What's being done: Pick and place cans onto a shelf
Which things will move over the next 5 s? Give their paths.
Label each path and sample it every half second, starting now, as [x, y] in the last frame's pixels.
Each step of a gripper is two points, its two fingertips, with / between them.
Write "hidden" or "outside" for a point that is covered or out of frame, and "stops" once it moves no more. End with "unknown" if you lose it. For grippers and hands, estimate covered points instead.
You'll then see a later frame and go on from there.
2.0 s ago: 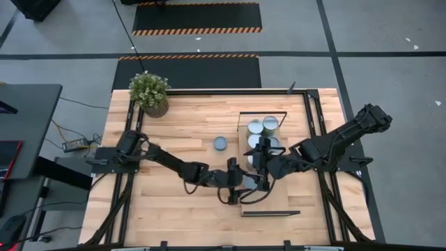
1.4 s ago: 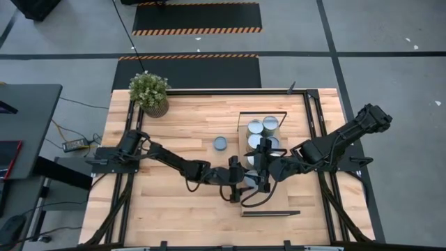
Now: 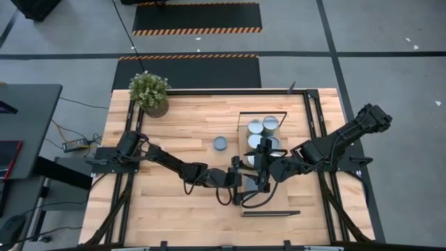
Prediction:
short silver can: [220, 144] [220, 144] [220, 144] [220, 144] [220, 144] [220, 144] [220, 144] [220, 144] [220, 144] [221, 147] [226, 175]
robot's left gripper: [256, 171]/[257, 191] [253, 169]/[255, 190] [254, 180]/[252, 200] [254, 163]/[254, 183] [239, 167]/[237, 186] [220, 153]/[221, 171] [219, 140]/[221, 156] [214, 137]/[215, 153] [219, 136]/[221, 151] [221, 140]/[222, 152] [228, 167]/[226, 180]
robot's right gripper: [243, 174]/[245, 155] [243, 174]/[244, 155] [243, 174]/[244, 155] [242, 173]/[244, 154] [243, 172]/[244, 153] [243, 172]/[245, 153] [243, 171]/[244, 152] [242, 167]/[243, 148] [241, 167]/[243, 149] [241, 167]/[242, 149] [246, 166]/[248, 146]

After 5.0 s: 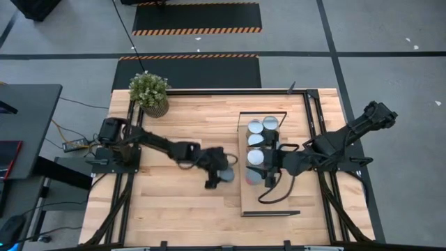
short silver can: [226, 175] [237, 187] [248, 199] [248, 199] [250, 199] [252, 199] [252, 199] [252, 199] [250, 200] [250, 200] [252, 196]
robot's left gripper: [228, 167]/[226, 180] [243, 190]/[239, 205] [252, 192]/[247, 206] [253, 191]/[248, 206] [254, 192]/[249, 207] [254, 190]/[250, 205] [255, 193]/[249, 208] [255, 192]/[250, 207] [255, 189]/[249, 208] [254, 190]/[247, 209] [252, 182]/[248, 200]

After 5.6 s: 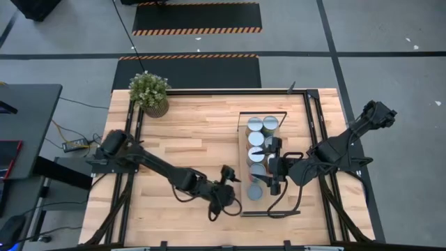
robot's left gripper: [241, 182]/[235, 199] [223, 172]/[217, 191] [205, 151]/[205, 171] [187, 138]/[189, 157] [174, 130]/[177, 147] [169, 129]/[172, 147] [173, 132]/[175, 150] [175, 136]/[175, 155] stops
robot's right gripper: [251, 173]/[252, 153] [259, 179]/[260, 159] [269, 171]/[271, 153] [277, 163]/[276, 147] [280, 154]/[279, 138] [280, 139]/[281, 125] [281, 128]/[282, 117] [282, 117]/[286, 108] stops

